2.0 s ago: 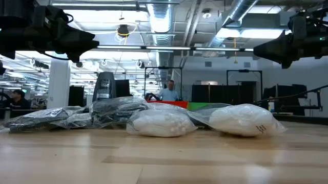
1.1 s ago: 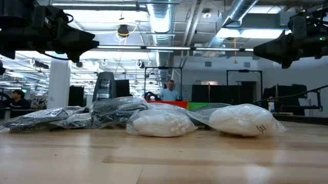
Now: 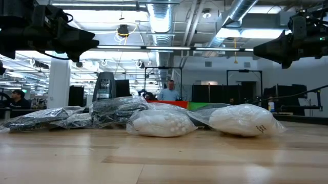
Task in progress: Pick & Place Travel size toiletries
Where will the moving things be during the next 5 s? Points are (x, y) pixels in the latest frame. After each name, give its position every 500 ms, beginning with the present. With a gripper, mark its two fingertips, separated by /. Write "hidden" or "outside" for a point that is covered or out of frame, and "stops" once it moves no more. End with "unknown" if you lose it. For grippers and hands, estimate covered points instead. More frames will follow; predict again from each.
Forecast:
dark gray toiletry bottle: (105, 97) (105, 97) (105, 97) (105, 97) (105, 97) (105, 97) (105, 97) (111, 95) (130, 85) (146, 74) (154, 76)
robot's left gripper: (99, 43)/(96, 37) (100, 43)/(96, 36) (103, 53)/(97, 46) (111, 63)/(103, 55) (112, 78)/(103, 70) (117, 90)/(109, 83) (117, 97)/(111, 92) (117, 96)/(114, 93) (136, 88)/(136, 85) (153, 71)/(155, 69) (157, 72)/(159, 70)

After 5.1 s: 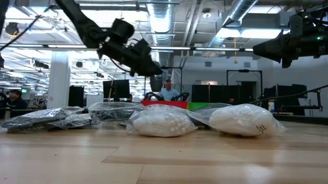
dark gray toiletry bottle: (156, 77) (167, 84) (167, 91) (167, 92) (167, 93) hidden hidden hidden hidden hidden hidden
robot's left gripper: (159, 75)/(162, 73) (169, 82)/(172, 81) (169, 88)/(172, 87) (169, 89)/(172, 88) (168, 89)/(173, 87) (168, 89)/(172, 87) (171, 93)/(175, 90) (166, 78)/(167, 74) (134, 87)/(131, 78) (118, 103)/(115, 95) (120, 101)/(118, 94)

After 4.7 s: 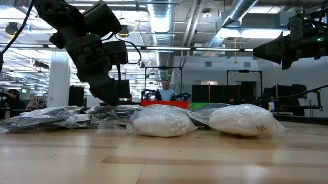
bagged dark round container: (115, 116) (115, 115) (113, 115) (112, 115) (126, 97) (138, 85) (148, 80) (162, 87) (164, 94) (163, 100) (162, 104)
bagged long black package: (36, 121) (36, 121) (33, 121) (30, 121) stops
robot's left gripper: (116, 106)/(114, 99) (118, 99)/(116, 92) (107, 113)/(106, 106) (102, 107)/(102, 107) (116, 82)/(116, 82) (128, 75)/(128, 75) (137, 68)/(137, 68) (153, 79)/(153, 79) (153, 90)/(153, 90) (153, 90)/(153, 90) (156, 88)/(156, 88)

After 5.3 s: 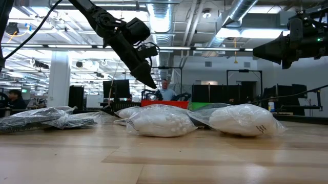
bagged small black toiletry: (78, 121) (78, 121) (78, 121) (78, 121) (78, 121) (78, 120) (110, 90) (144, 61) (148, 58) (147, 58) (150, 62)
robot's left gripper: (155, 86)/(156, 88) (149, 77)/(148, 75) (109, 72)/(104, 65) (101, 89)/(95, 84) (96, 120)/(91, 118) (93, 116)/(93, 116) (128, 70)/(128, 70) (146, 47)/(146, 47) (148, 44)/(148, 44) stops
robot's right gripper: (251, 52)/(252, 54) (251, 52)/(252, 54) (251, 51)/(251, 54) (249, 44)/(248, 47) (238, 46)/(238, 49) (228, 55)/(227, 58) (217, 50)/(216, 55) (191, 48)/(192, 57) (166, 40)/(168, 51) (155, 47)/(157, 57) (156, 53)/(157, 55)

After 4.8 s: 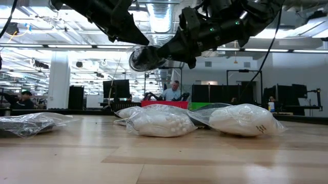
bagged small black toiletry: (147, 58) (154, 67) (161, 76) (164, 86) (162, 94) (163, 96) (165, 98) hidden hidden hidden hidden
robot's left gripper: (148, 43)/(148, 43) (147, 44)/(148, 44) (143, 37)/(145, 36) (142, 31)/(144, 29) (142, 30)/(144, 29) (142, 30)/(144, 29) (142, 31)/(144, 29) (142, 30)/(144, 29) (138, 40)/(138, 38) stops
robot's right gripper: (156, 53)/(157, 55) (158, 57)/(158, 57) (166, 71)/(167, 71) (169, 83)/(170, 83) (166, 94)/(167, 95) (165, 91)/(166, 94) (161, 83)/(165, 90) (173, 71)/(177, 77) (176, 70)/(176, 76) (182, 84)/(179, 88) (179, 94)/(177, 96)

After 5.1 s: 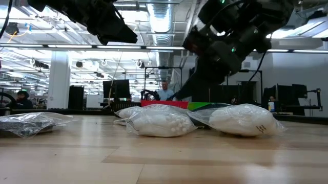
small bag of white cotton: (164, 113) (162, 115) (161, 115) (160, 86) (158, 42) (156, 20) (154, 13) (151, 21) (145, 47) (137, 71) (136, 84)
large white bag with black marking: (243, 121) (243, 121) (250, 121) stops
robot's left gripper: (136, 41)/(136, 38) (137, 39)/(137, 37) (137, 39)/(137, 37) (137, 39)/(137, 37) (139, 36)/(138, 34) (145, 25)/(144, 23) (148, 12)/(146, 9) (147, 17)/(147, 16) (140, 48)/(140, 49) (132, 72)/(132, 72) (133, 85)/(133, 85)
robot's right gripper: (178, 98)/(176, 100) (172, 113)/(170, 113) (163, 119)/(163, 119) (163, 85)/(163, 85) (165, 27)/(165, 27) (160, 8)/(160, 8) (156, 0)/(156, 0) (158, 10)/(158, 14) (162, 29)/(163, 33) (162, 27)/(163, 31) (164, 30)/(164, 34)

